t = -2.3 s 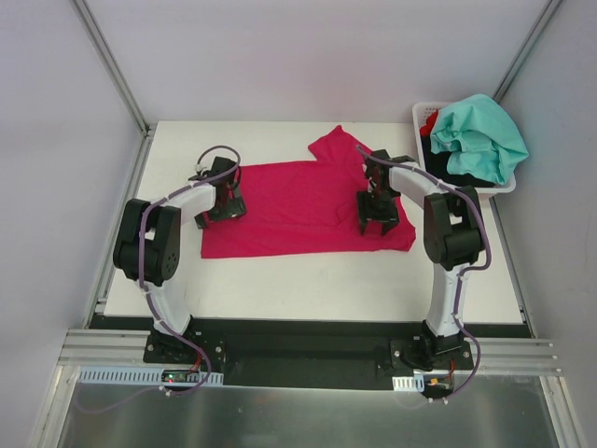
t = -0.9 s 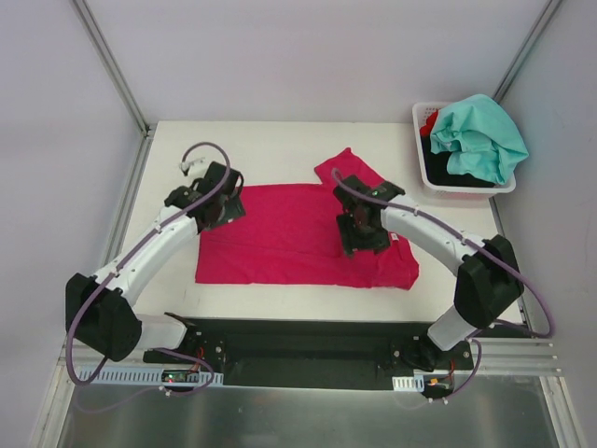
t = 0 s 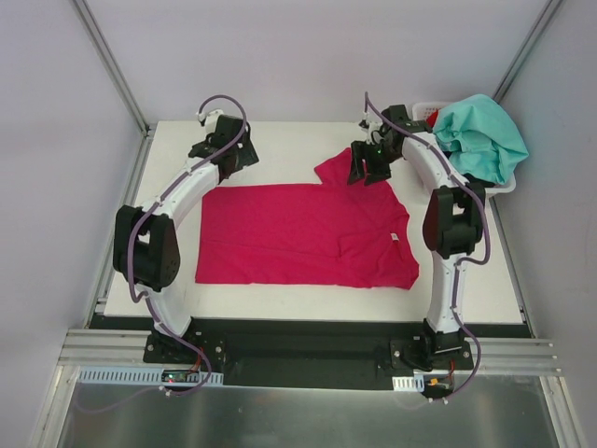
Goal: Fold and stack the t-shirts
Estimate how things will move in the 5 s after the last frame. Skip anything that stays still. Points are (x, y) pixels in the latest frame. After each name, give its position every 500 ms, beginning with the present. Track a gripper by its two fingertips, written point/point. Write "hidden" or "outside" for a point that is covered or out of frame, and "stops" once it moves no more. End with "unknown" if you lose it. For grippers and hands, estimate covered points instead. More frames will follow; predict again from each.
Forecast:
robot's left gripper: (216, 170)/(246, 158) (213, 155)/(242, 143) (210, 157)/(237, 142) (211, 165)/(237, 149) (210, 164)/(235, 147) (208, 164)/(233, 147) (207, 166)/(232, 149) (213, 142)/(242, 129) (210, 224)/(240, 212) (207, 240)/(237, 228) (216, 237)/(245, 225)
robot's right gripper: (350, 184)/(365, 184) (343, 154)/(363, 151) (351, 150)/(368, 151) (351, 144)/(362, 152) (347, 142)/(356, 151) (337, 147)/(346, 156) (336, 151)/(344, 159) (347, 152)/(367, 158) (363, 235)/(393, 230) (372, 251)/(403, 248) (364, 244)/(395, 242)

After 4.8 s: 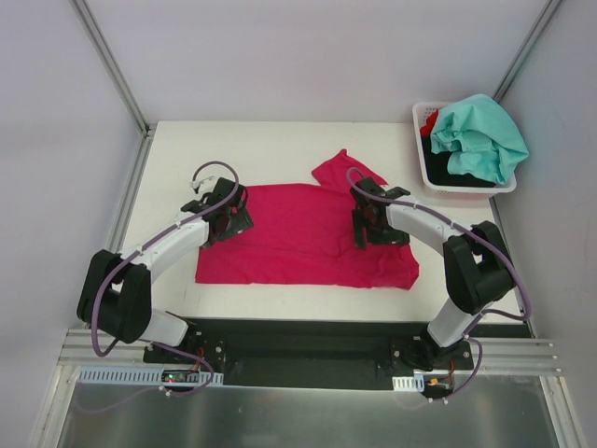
magenta t-shirt: (312, 231) (312, 231) (312, 231) (312, 231) (309, 242) (307, 259) (306, 266) stops
robot's left gripper: (213, 239)/(243, 226) (226, 232)/(254, 220) (226, 241)/(254, 229) (225, 242)/(253, 230) (221, 253)/(250, 242) (217, 274)/(247, 262) (217, 245)/(249, 232) (222, 209)/(252, 196) (234, 196)/(264, 185) (237, 190)/(267, 181) (240, 186)/(269, 176)
robot's right gripper: (367, 248)/(399, 245) (355, 233)/(385, 233) (355, 236)/(384, 237) (355, 236)/(384, 237) (351, 247)/(380, 248) (348, 268)/(378, 267) (341, 247)/(373, 246) (351, 200)/(381, 203) (339, 189)/(361, 190) (338, 182)/(357, 182) (336, 175)/(355, 178)

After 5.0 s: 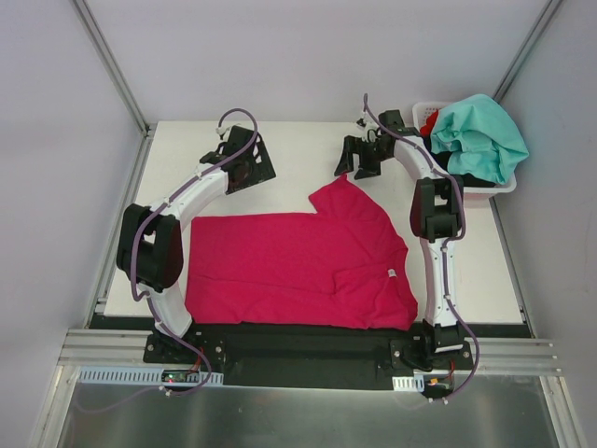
robot's left gripper: (240, 186)/(269, 176) (240, 185)/(270, 175) (239, 191)/(268, 181) (208, 205)/(233, 188) (190, 208)/(213, 188) (193, 222)/(210, 205) (189, 225)/(203, 210) (189, 224)/(199, 214) (192, 222)/(192, 221) (194, 217)/(194, 216) (197, 202)/(197, 202)
robot's right gripper: (336, 175)/(355, 178) (335, 172)/(352, 177) (338, 177)/(348, 180) (342, 180)/(346, 181) (345, 180)/(346, 180) (346, 182)/(346, 182) (346, 182)/(346, 182) (346, 184)/(346, 184) (347, 186)/(348, 186) (350, 183)/(350, 183) (350, 164)/(350, 164)

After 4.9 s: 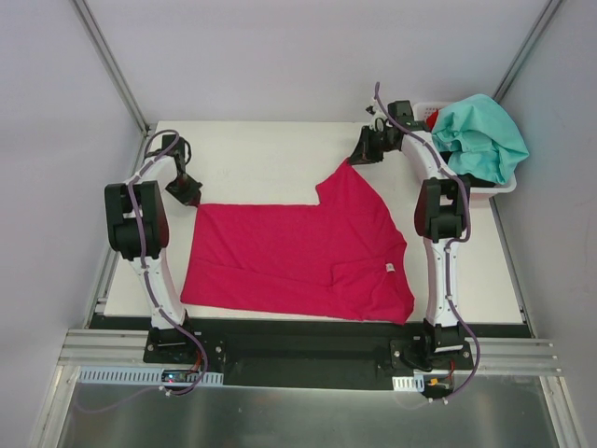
robot's left gripper: (197, 205)/(197, 204) (198, 202)/(198, 201) (196, 205)/(196, 204) (194, 199)/(195, 198) (191, 196)/(192, 196) (191, 200)/(191, 200) (188, 208)/(188, 207) (188, 208)/(188, 207) (189, 214)/(190, 213) (186, 208)/(186, 208) (187, 216)/(188, 216)
robot's right gripper: (350, 163)/(350, 164) (350, 173)/(350, 173) (352, 172)/(352, 172) (354, 169)/(355, 169) (358, 168)/(358, 168) (365, 166)/(365, 166) (368, 164)/(368, 164) (371, 168)/(371, 168) (375, 178)/(375, 178) (374, 188)/(374, 188) (371, 207)/(371, 207)

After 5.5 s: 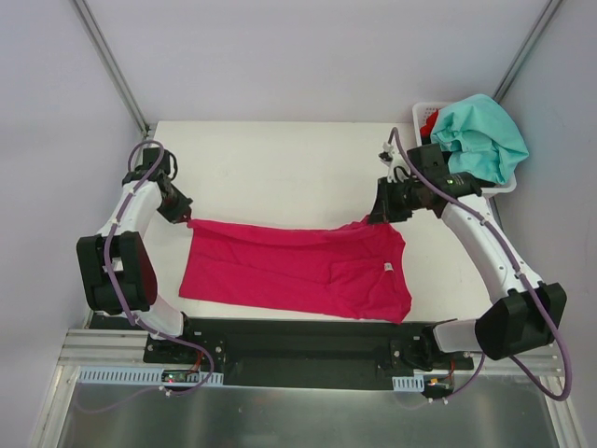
robot's left gripper: (187, 219)/(188, 218) (188, 226)/(189, 225) (189, 234)/(190, 233) (188, 235)/(189, 235) (187, 243)/(187, 243) (184, 248)/(184, 247) (183, 251)/(186, 248) (173, 252)/(192, 233) (174, 235)/(196, 216) (206, 230)/(230, 216) (205, 227)/(230, 213)
robot's right gripper: (369, 222)/(369, 222) (369, 244)/(369, 244) (367, 266)/(367, 266) (364, 275)/(365, 275) (368, 283)/(368, 283) (374, 294)/(374, 294) (370, 301)/(370, 301) (359, 297)/(373, 292) (353, 269)/(369, 264) (356, 218)/(371, 218) (354, 225)/(367, 226)

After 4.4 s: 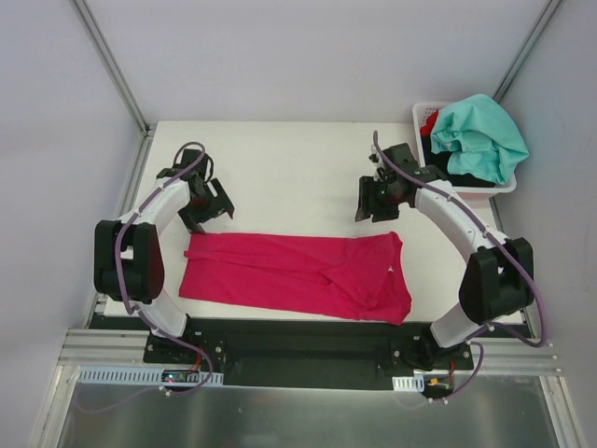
robot's left gripper: (205, 231)/(230, 217) (205, 227)/(230, 214) (205, 238)/(229, 224) (198, 245)/(223, 232) (190, 242)/(215, 228) (203, 229)/(231, 214) (201, 247)/(230, 233) stops
robot's right gripper: (356, 220)/(371, 220) (354, 223)/(367, 225) (361, 238)/(375, 239) (372, 249)/(386, 250) (383, 242)/(397, 242) (361, 247)/(374, 247) (340, 275)/(350, 275) (334, 260)/(344, 259) (341, 261)/(351, 260) (348, 270)/(350, 270) (338, 286)/(338, 286)

